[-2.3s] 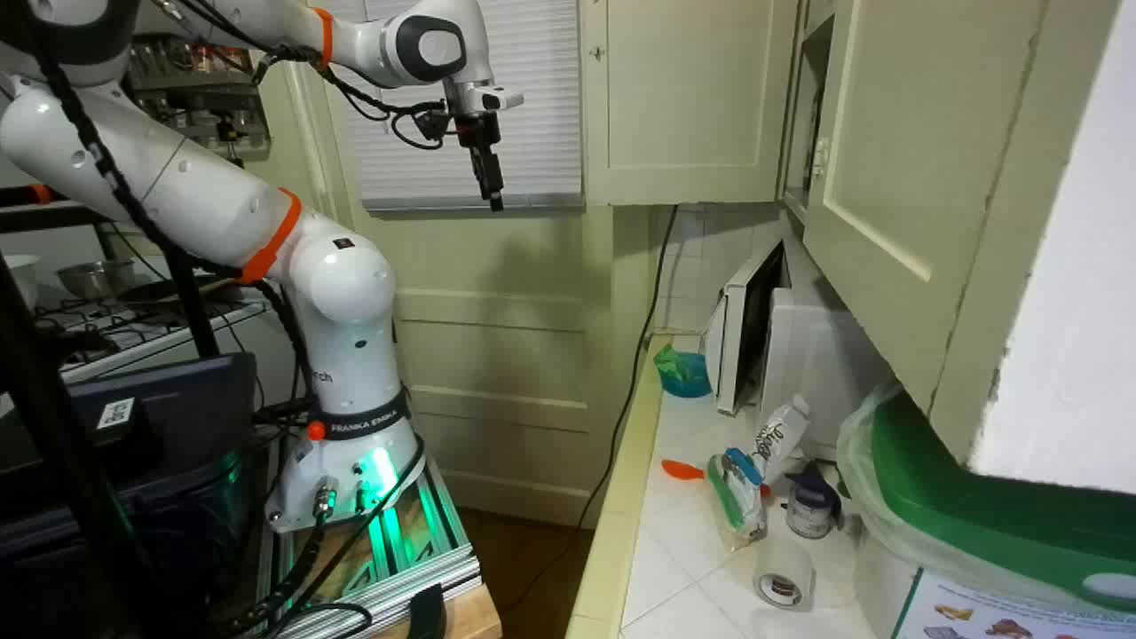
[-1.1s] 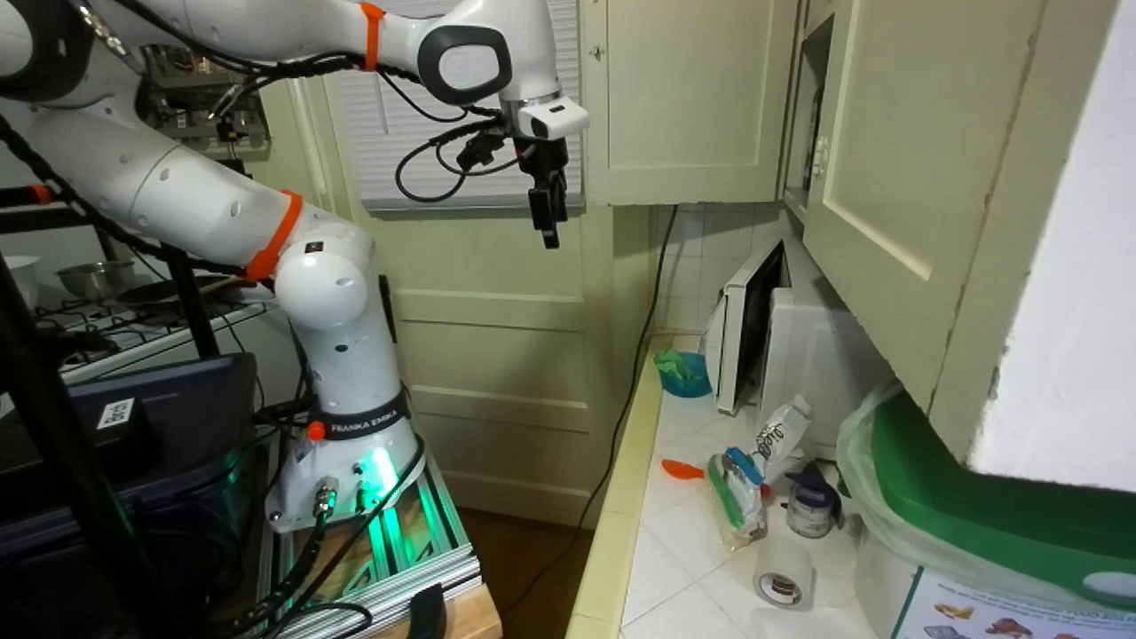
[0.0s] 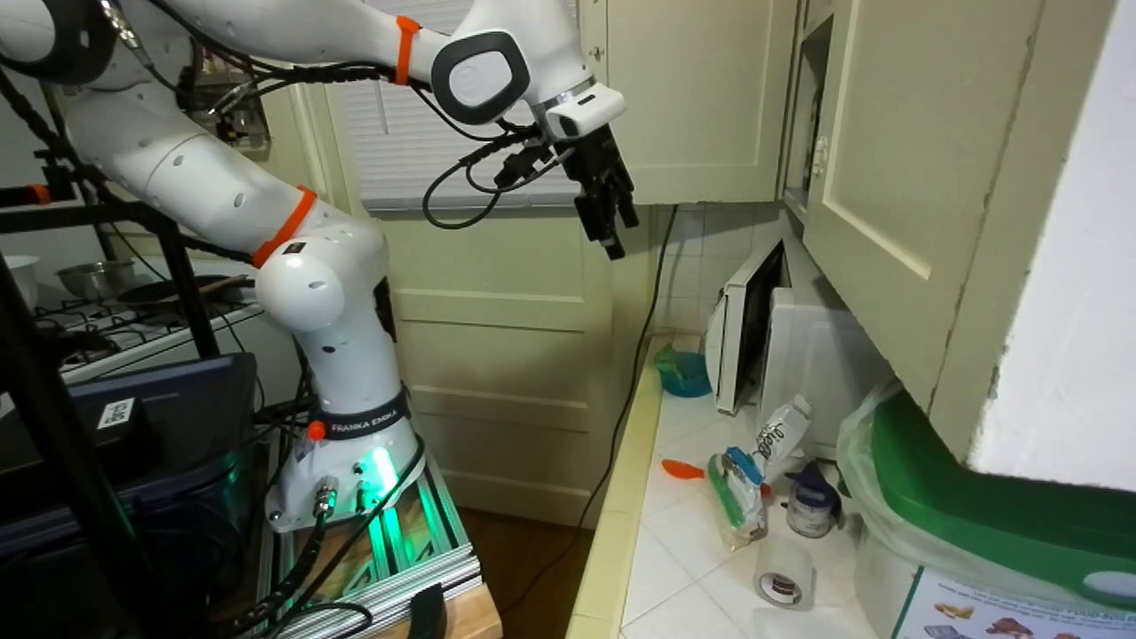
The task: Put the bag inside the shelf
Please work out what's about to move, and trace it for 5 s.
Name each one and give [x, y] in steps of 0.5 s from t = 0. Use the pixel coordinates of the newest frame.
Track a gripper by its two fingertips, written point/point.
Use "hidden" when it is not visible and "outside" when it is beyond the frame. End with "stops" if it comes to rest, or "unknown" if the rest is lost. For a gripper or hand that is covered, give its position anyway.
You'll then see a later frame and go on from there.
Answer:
plastic food bag with blue clip: [751, 476] [751, 476] [751, 476] [751, 476] [751, 476] [751, 476] [752, 476] [749, 473] [743, 467] [734, 443] [722, 406]
gripper: [620, 259]/[633, 231] [664, 305]/[677, 275] [704, 365]/[715, 333] [728, 400]/[736, 368] [736, 406]/[743, 373] [763, 436]/[768, 399] [786, 456]/[787, 427] [780, 447]/[780, 440] [770, 435]/[770, 435] [757, 410]/[757, 409] [743, 377]/[743, 377]

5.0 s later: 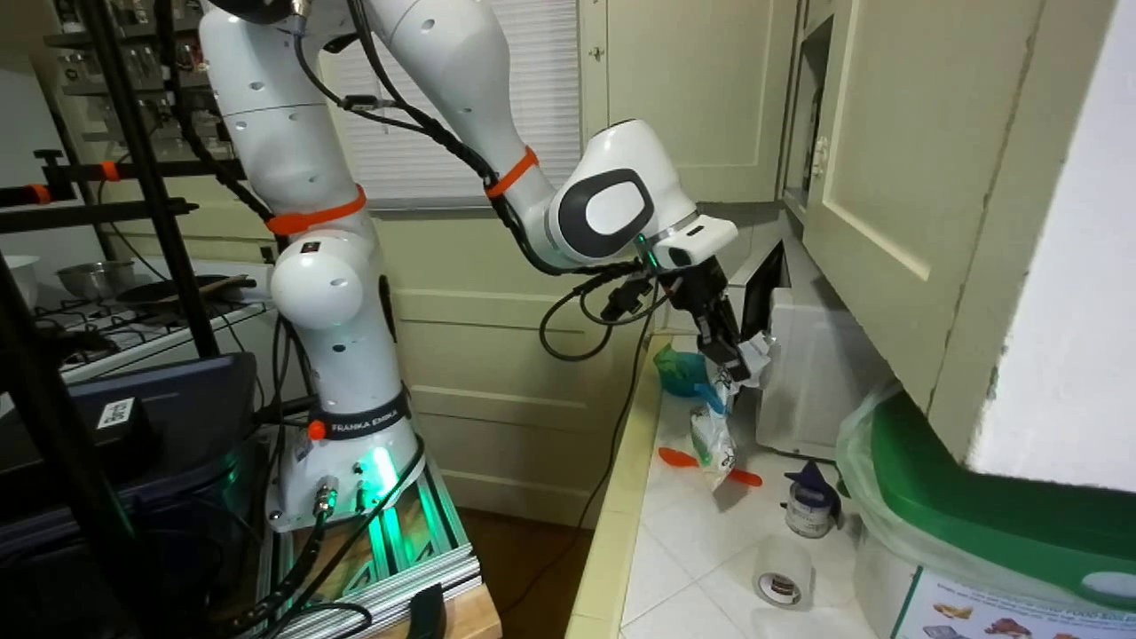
plastic food bag with blue clip: [722, 406] [706, 347] [694, 289] [701, 257] [705, 253] [718, 217] [736, 179] [754, 144] [779, 127] [799, 131] [808, 142]
gripper: [743, 377]/[743, 377] [715, 325]/[715, 325] [715, 251]/[715, 251] [721, 221]/[721, 220] [722, 216]/[722, 215] [734, 181]/[734, 181] [752, 146]/[751, 146] [771, 109]/[771, 109] [803, 87]/[803, 87] [818, 94]/[818, 93] [837, 96]/[836, 96]

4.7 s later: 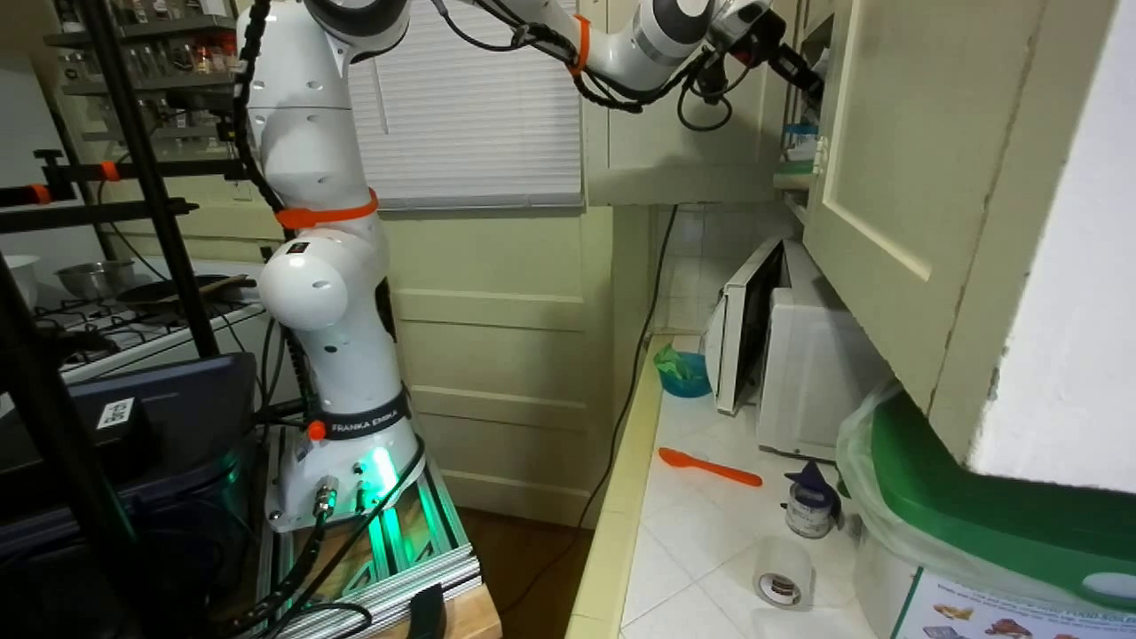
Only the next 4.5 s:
gripper: [826, 94]/[826, 94] [844, 98]/[844, 97] [857, 108]/[857, 107] [851, 115]/[845, 99] [846, 105]/[834, 86] [830, 117]/[817, 101] [796, 133]/[782, 121] [766, 144]/[753, 137] [747, 148]/[737, 145] [732, 157]/[722, 154]

